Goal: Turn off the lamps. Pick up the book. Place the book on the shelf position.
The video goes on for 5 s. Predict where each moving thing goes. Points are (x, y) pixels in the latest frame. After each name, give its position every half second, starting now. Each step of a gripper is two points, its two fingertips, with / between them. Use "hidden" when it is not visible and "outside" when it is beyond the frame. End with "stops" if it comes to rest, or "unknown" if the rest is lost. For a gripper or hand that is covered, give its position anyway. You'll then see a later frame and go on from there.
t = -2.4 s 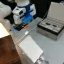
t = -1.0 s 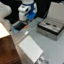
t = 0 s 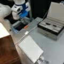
gripper: (21, 20)/(26, 16) (21, 20)/(26, 16) (20, 19)/(25, 15) (19, 21)/(24, 17) (19, 22)/(24, 18) (21, 22)/(24, 20) (22, 22)/(23, 22) (24, 24)/(24, 24) (25, 25)/(25, 25) (26, 26)/(26, 26) (27, 28)/(27, 28)

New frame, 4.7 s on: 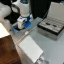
gripper: (26, 27)/(26, 27) (27, 29)/(27, 29) (27, 31)/(27, 31) (28, 32)/(28, 32) (27, 31)/(27, 31) (26, 29)/(26, 29) (25, 27)/(25, 27) (25, 26)/(25, 26) (24, 26)/(27, 23) (24, 25)/(29, 21) (24, 24)/(30, 21)

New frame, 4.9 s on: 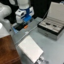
gripper: (24, 24)/(29, 20) (25, 26)/(31, 23) (25, 27)/(30, 25) (25, 28)/(30, 28) (28, 30)/(32, 30) (31, 31)/(33, 32) (32, 33)/(33, 35) (32, 33)/(33, 36) (33, 35)/(33, 37) (33, 35)/(33, 38) (32, 36)/(33, 37)

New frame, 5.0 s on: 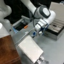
white spiral notebook: (31, 49) (31, 49) (31, 49) (31, 49) (31, 49) (31, 49) (31, 49) (31, 49) (31, 49) (31, 49) (30, 46)
gripper: (32, 36)/(33, 37) (32, 37)/(32, 37) (32, 37)/(32, 37) (32, 36)/(32, 38) (32, 36)/(32, 39) (32, 37)/(31, 40) (32, 37)/(31, 40) (31, 38)/(31, 40) (30, 39)/(30, 40) (30, 40)/(30, 40) (29, 36)/(29, 37)

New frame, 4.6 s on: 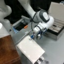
white spiral notebook: (31, 49) (30, 45) (29, 40) (26, 34) (23, 28) (17, 25) (6, 26) (0, 28) (0, 31) (0, 33) (0, 34)
gripper: (30, 39)/(30, 40) (29, 35)/(29, 35) (29, 30)/(29, 30) (28, 22)/(28, 23) (26, 17)/(25, 17) (21, 13)/(21, 13) (10, 14)/(10, 14) (1, 17)/(1, 18) outside outside outside

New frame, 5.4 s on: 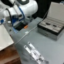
white spiral notebook: (1, 35) (1, 37) (1, 38) (2, 40) (2, 41) (2, 42) stops
gripper: outside outside outside outside/(0, 29) outside outside/(1, 31) (2, 27)/(5, 29) (10, 21)/(14, 24) (19, 19)/(23, 22) (26, 24)/(31, 24) (28, 27)/(35, 24)

